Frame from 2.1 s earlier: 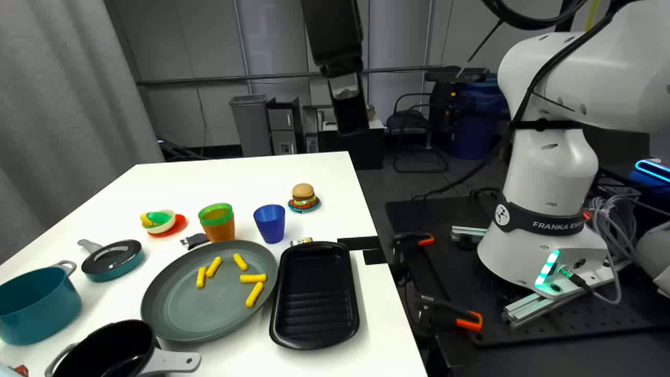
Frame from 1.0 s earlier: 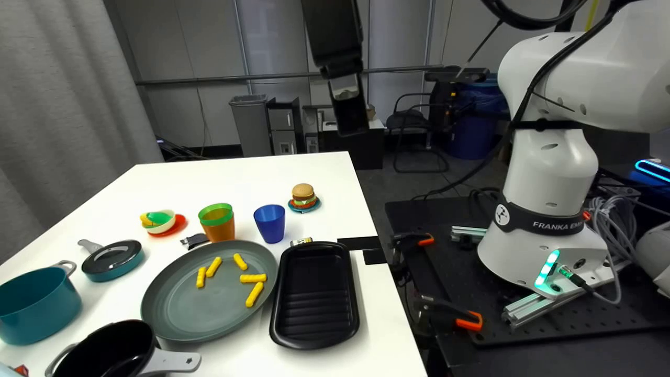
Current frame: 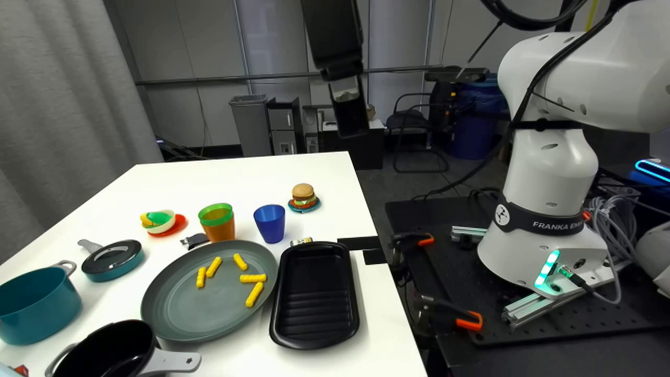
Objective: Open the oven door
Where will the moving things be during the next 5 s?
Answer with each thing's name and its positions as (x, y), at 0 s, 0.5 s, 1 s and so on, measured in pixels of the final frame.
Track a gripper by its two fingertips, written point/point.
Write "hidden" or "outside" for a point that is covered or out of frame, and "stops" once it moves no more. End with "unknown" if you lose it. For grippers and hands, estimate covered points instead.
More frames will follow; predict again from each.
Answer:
gripper: (355, 116)/(354, 133) (357, 135)/(359, 161) (354, 164)/(360, 205) (324, 188)/(326, 241) (291, 224)/(277, 293) (247, 267)/(202, 364) (198, 301)/outside (186, 305)/outside (187, 305)/outside (189, 287)/outside (202, 291)/outside

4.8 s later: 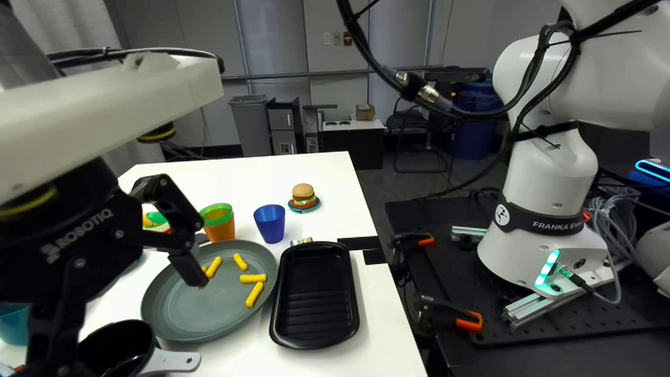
gripper: (197, 284)/outside (208, 307)/outside (202, 311)/outside (205, 308)/outside (211, 316)/outside (216, 305)/outside (219, 303)/outside (219, 305)/outside (219, 314)/outside (226, 317)/outside (230, 321)/outside

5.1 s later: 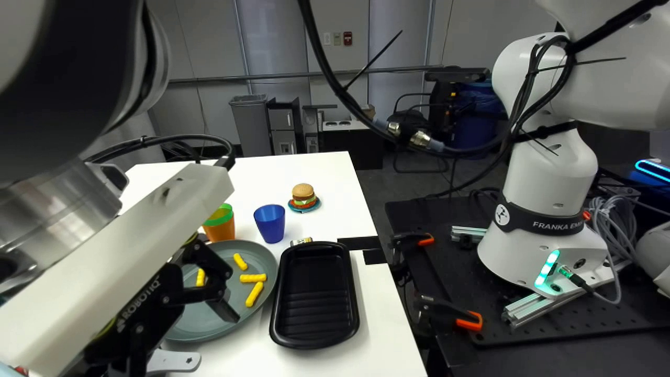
toy oven door with black handle: hidden hidden (184, 374) (189, 371) (191, 368) (194, 363) (199, 358) stops
gripper: (230, 321)/outside (233, 311)/outside (246, 304)/outside (257, 295)/(211, 364) (258, 291)/(216, 354) (255, 286)/(215, 343) (255, 281)/(216, 336) stops

